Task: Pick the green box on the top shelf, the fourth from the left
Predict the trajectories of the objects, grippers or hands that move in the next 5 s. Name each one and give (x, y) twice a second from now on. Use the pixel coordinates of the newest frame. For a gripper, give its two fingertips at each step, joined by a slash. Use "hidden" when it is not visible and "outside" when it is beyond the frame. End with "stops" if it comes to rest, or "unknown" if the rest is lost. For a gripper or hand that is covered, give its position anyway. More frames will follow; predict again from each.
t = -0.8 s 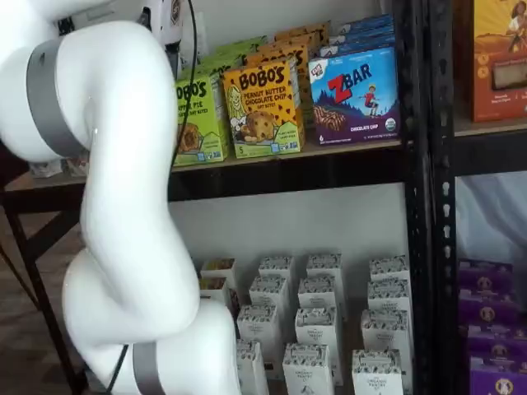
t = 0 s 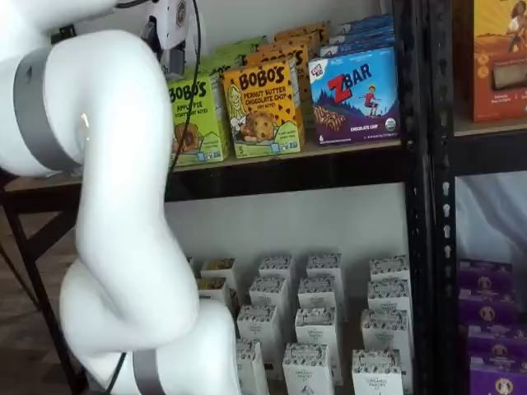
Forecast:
white gripper with black fingers: (153, 86)/(179, 77) (157, 85)/(182, 75) (160, 84)/(186, 72) (164, 82)/(189, 70) (168, 78)/(193, 68) (174, 78)/(198, 69) (180, 83)/(203, 73) (183, 90)/(205, 80) (185, 97)/(206, 87) (186, 104)/(208, 93) (187, 106)/(208, 95)

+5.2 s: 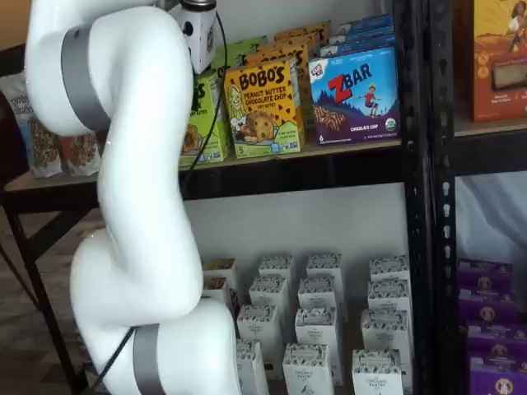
green Bobo's apple pie box: (194, 121) (194, 121) (194, 121) (194, 121) (195, 120) (194, 119) (192, 117) (187, 112) (182, 108) (177, 106) (173, 105)
white gripper with black fingers: (187, 106)/(208, 95) (189, 106)/(207, 96) (193, 106)/(207, 98) (197, 106)/(205, 100) (198, 105)/(205, 100) (197, 104)/(203, 99) (194, 102)/(200, 96) (188, 95)/(194, 90) (183, 91)/(189, 85) (179, 88)/(185, 82) (175, 87)/(181, 81)

